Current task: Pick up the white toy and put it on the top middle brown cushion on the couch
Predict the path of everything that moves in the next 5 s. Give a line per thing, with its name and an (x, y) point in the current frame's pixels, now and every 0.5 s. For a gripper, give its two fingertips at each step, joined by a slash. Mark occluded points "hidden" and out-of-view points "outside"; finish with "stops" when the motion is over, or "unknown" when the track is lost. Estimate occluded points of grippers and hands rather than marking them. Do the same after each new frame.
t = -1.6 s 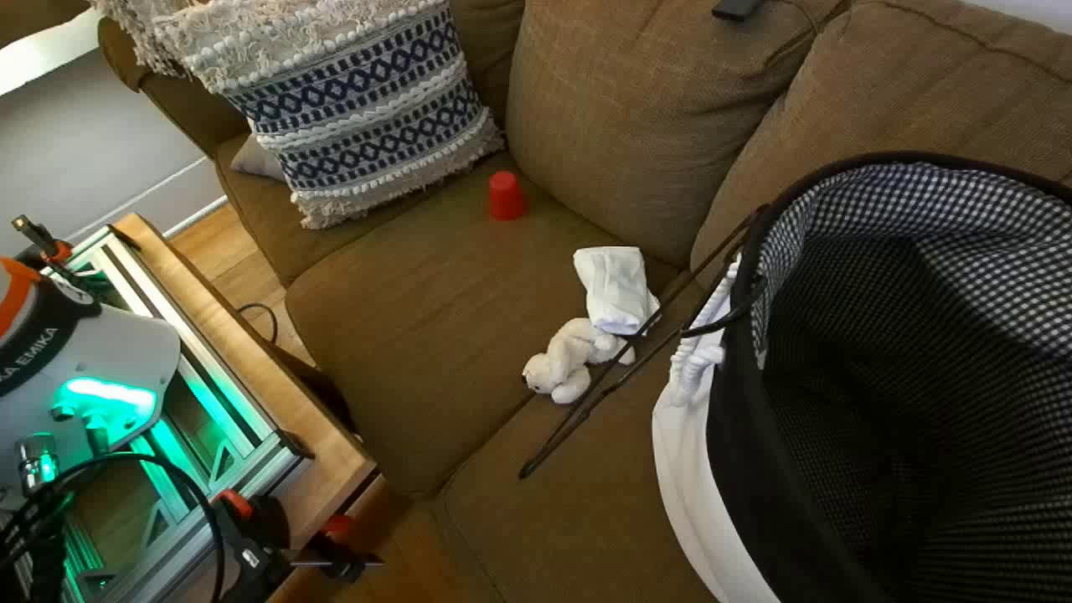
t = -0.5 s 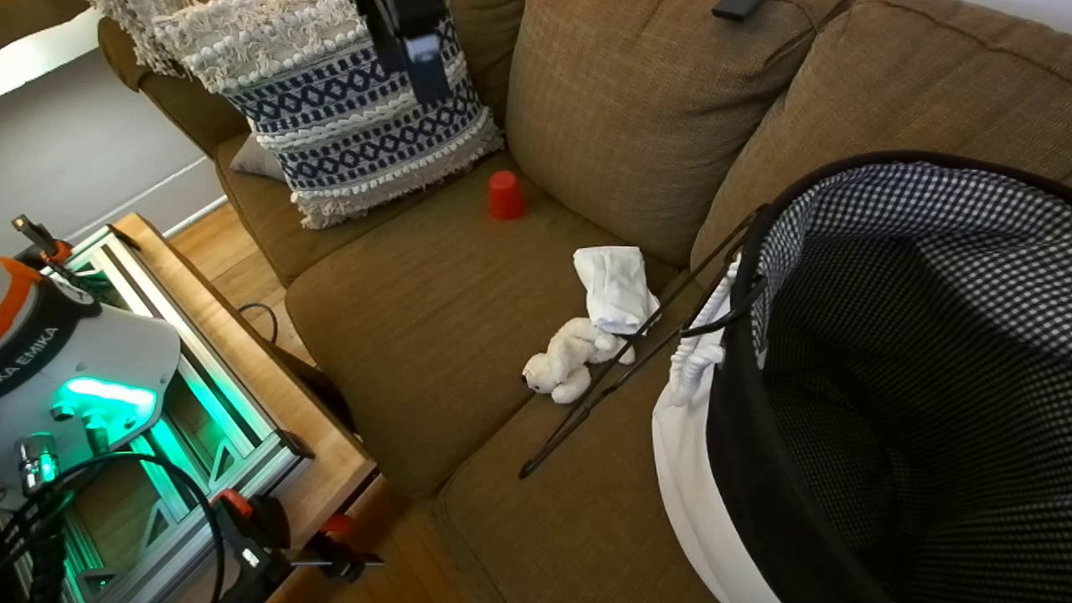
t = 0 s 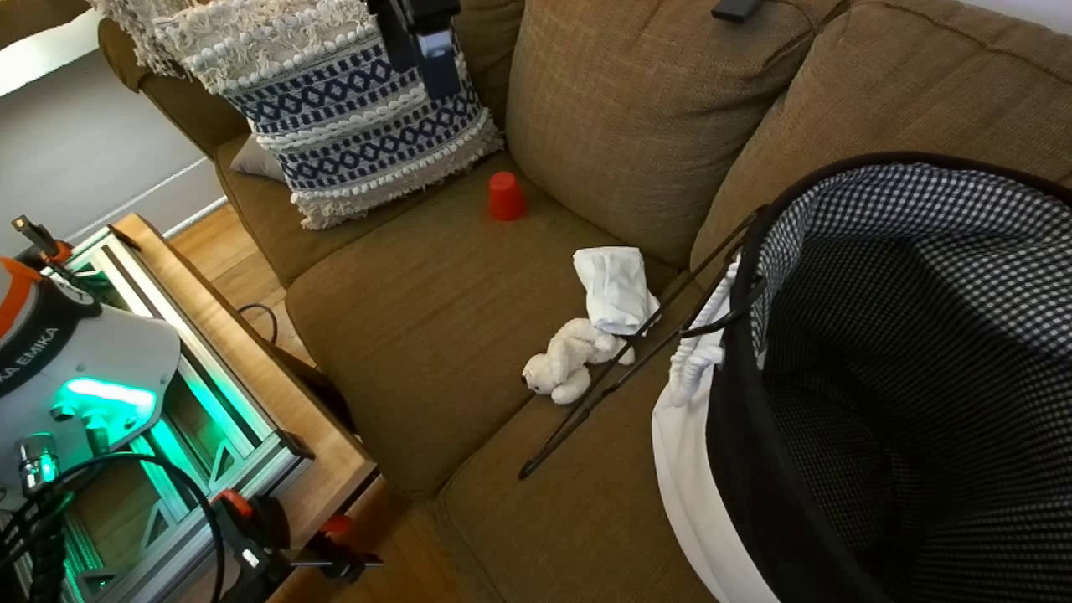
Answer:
gripper: (448, 93)/(411, 70) (500, 67)/(454, 48) (542, 215)/(502, 184) (546, 292)/(510, 259) (563, 278)/(530, 246) (559, 349)/(534, 314) (583, 365)/(554, 339) (588, 361)/(557, 336) (582, 364)/(555, 345) (577, 362)/(568, 356) (568, 366)/(563, 362)

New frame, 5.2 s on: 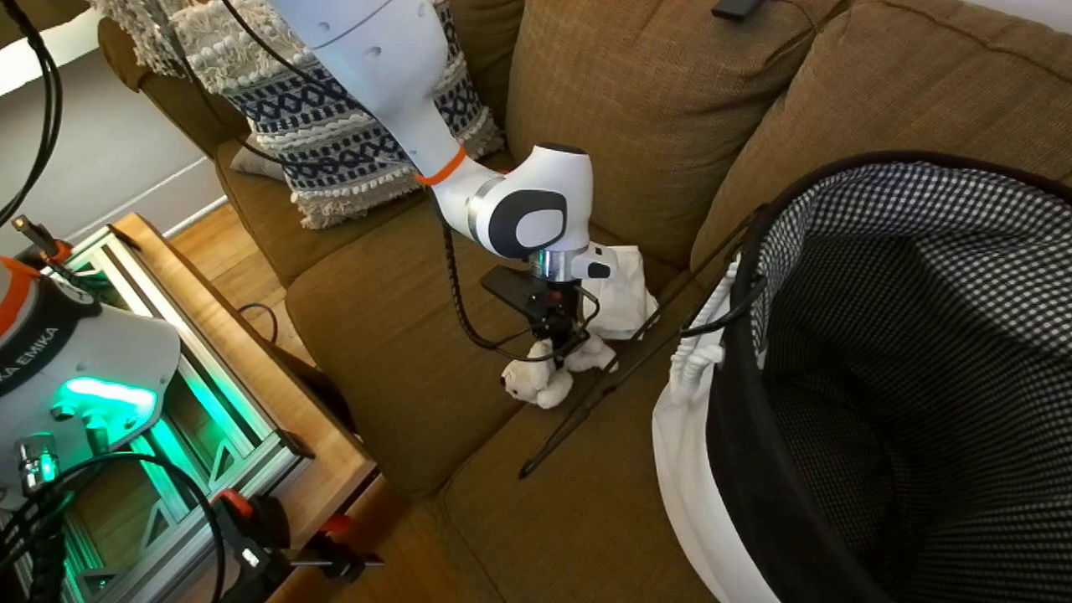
white teddy bear: (556, 363) (551, 327) (545, 290) (544, 232) (545, 79) (533, 5) hidden hidden hidden hidden hidden
gripper: (557, 368)/(552, 364) (554, 352)/(548, 349) (552, 304)/(545, 300) (544, 245)/(538, 241) (556, 76)/(549, 72) outside outside outside outside outside outside

